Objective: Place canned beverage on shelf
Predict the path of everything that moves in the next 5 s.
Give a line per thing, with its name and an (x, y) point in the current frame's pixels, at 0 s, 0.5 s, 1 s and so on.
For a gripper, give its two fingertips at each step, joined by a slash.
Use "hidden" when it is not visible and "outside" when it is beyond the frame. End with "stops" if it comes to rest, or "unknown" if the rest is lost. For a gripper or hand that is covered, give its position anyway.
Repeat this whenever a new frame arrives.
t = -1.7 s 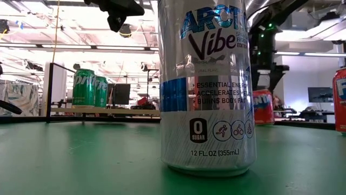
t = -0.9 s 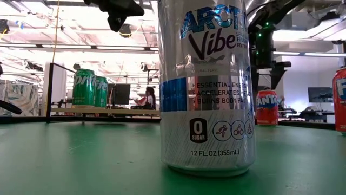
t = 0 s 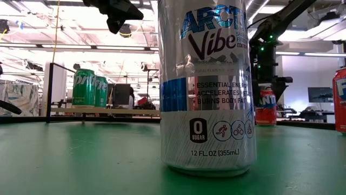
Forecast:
red Fanta can: (264, 107) (261, 95) (257, 83) hidden hidden hidden (151, 86) (159, 90) (162, 90) stops
robot's left gripper: (143, 17)/(143, 17) (143, 17)/(143, 17) (143, 16)/(143, 16) outside outside outside (116, 5)/(116, 5) (129, 10)/(129, 10) (130, 11)/(130, 11) (130, 13)/(130, 13) (144, 35)/(144, 35)
robot's right gripper: (253, 113)/(271, 112) (252, 113)/(269, 112) (247, 88)/(262, 90) (213, 18)/(226, 27) (153, 16)/(167, 29) (138, 64)/(152, 73) (145, 82)/(158, 88) (155, 88)/(166, 91) (154, 85)/(166, 90) (149, 70)/(162, 77) (169, 34)/(181, 43)

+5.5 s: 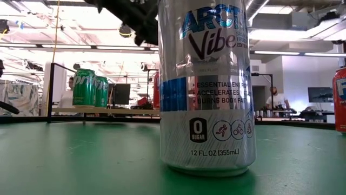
red Fanta can: (163, 90) (163, 90) (163, 90) (163, 90) (163, 90) (163, 90) (162, 90) (159, 91) (156, 91) stops
robot's left gripper: (171, 46)/(171, 46) (178, 65)/(178, 65) (172, 70)/(172, 70) (169, 73)/(169, 73) (177, 60)/(177, 60) (175, 66)/(175, 66) (173, 72)/(173, 72) (166, 77)/(166, 77) (171, 73)/(171, 73) (170, 70)/(170, 70) (168, 77)/(168, 77)
robot's right gripper: (206, 8)/(214, 16) (215, 6)/(224, 13) (215, 7)/(224, 13) (216, 8)/(224, 13) (218, 11)/(226, 16) (212, 21)/(219, 27) (204, 34)/(212, 44) (208, 52)/(216, 62) (206, 49)/(214, 60) stops

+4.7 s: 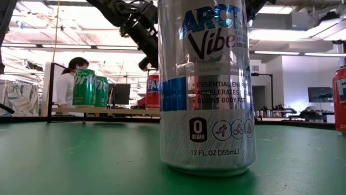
red Fanta can: (156, 92) (154, 92) (151, 92) (146, 92) (134, 92) (131, 92) (131, 92) (130, 92) (129, 92) stops
robot's left gripper: (172, 73)/(172, 73) (167, 77)/(167, 77) (159, 82)/(159, 82) (153, 85)/(153, 85) (145, 80)/(145, 80) (153, 75)/(153, 75) (146, 77)/(146, 77) (139, 80)/(139, 80) (135, 81)/(135, 81) (133, 82)/(133, 82) (131, 82)/(131, 82)

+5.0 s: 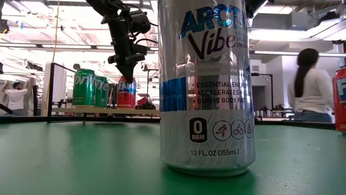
robot's left gripper: (131, 82)/(131, 82) (129, 83)/(129, 83) (147, 76)/(147, 76) (143, 77)/(143, 77) (137, 80)/(137, 80) (137, 79)/(137, 79) (135, 79)/(135, 79) (135, 80)/(135, 80) (138, 77)/(138, 77) (143, 51)/(143, 51) (132, 49)/(132, 49)
robot's right gripper: (202, 44)/(211, 57) (202, 44)/(211, 57) (202, 44)/(211, 57) (202, 44)/(211, 57) (201, 43)/(210, 56) (201, 43)/(210, 56) (201, 43)/(210, 56) (201, 42)/(210, 56) (201, 43)/(210, 56) (202, 63)/(213, 72) (193, 83)/(205, 88)

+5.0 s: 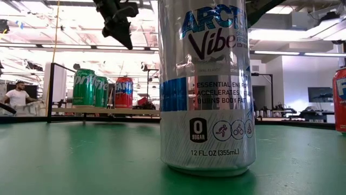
slim blue Red Bull can: hidden hidden hidden hidden hidden hidden hidden (162, 63) (153, 80) (155, 86) (155, 88)
robot's left gripper: (132, 49)/(132, 49) (126, 53)/(126, 53) (128, 52)/(128, 52) (128, 51)/(128, 51) (128, 52)/(128, 52) (128, 52)/(128, 52) (127, 52)/(127, 52) (122, 34)/(122, 34) (118, 35)/(118, 35) stops
robot's right gripper: (193, 83)/(205, 88) (193, 90)/(204, 94) (193, 92)/(205, 95) (190, 89)/(202, 94) (190, 98)/(202, 101) (194, 97)/(203, 99) (193, 48)/(202, 51) (159, 49)/(167, 53) (147, 71)/(155, 74) (150, 76)/(157, 80) (146, 77)/(156, 82)

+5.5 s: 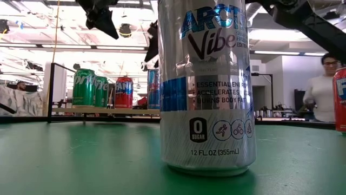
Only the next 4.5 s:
robot's left gripper: (119, 38)/(119, 38) (124, 38)/(124, 38) (127, 37)/(127, 37) (128, 35)/(128, 35) (129, 35)/(129, 35) (142, 46)/(142, 46) (163, 63)/(163, 63) (163, 72)/(163, 72) (159, 74)/(159, 74) (165, 71)/(165, 71)
robot's right gripper: (144, 66)/(154, 71) (158, 41)/(166, 49) (166, 36)/(174, 43) (159, 23)/(164, 37) (162, 27)/(168, 41) (180, 23)/(188, 36) (185, 34)/(194, 46) (187, 37)/(197, 49) stops

